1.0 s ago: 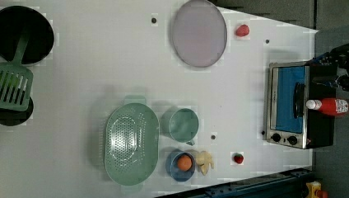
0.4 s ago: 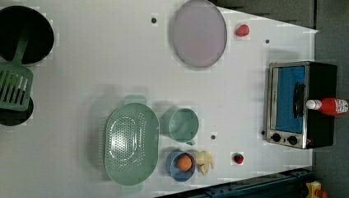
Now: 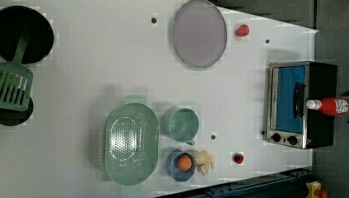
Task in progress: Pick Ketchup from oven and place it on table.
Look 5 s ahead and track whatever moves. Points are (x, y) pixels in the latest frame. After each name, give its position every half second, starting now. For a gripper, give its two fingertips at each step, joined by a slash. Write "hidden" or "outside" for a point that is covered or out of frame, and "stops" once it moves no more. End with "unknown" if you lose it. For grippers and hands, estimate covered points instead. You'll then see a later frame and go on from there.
red ketchup bottle: (329, 106) (329, 106) (329, 106) (329, 106) (330, 96) (331, 85) (332, 74) (278, 87) (243, 97) (234, 99) (225, 112)
robot gripper: outside outside (343, 90)/(345, 115) (336, 91)/(337, 113) (333, 83)/(336, 105) (331, 73)/(337, 94) (329, 63)/(337, 83) (276, 77)/(286, 95) (241, 88)/(252, 104) (231, 91)/(241, 106) (230, 90)/(242, 108)

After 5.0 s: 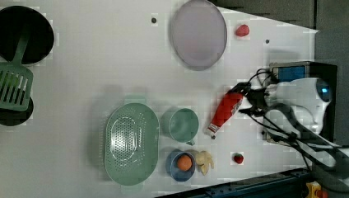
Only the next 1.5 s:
robot gripper: (227, 93)/(238, 111) (268, 57)/(278, 81) (298, 57)/(309, 83) (319, 57)/(330, 85)

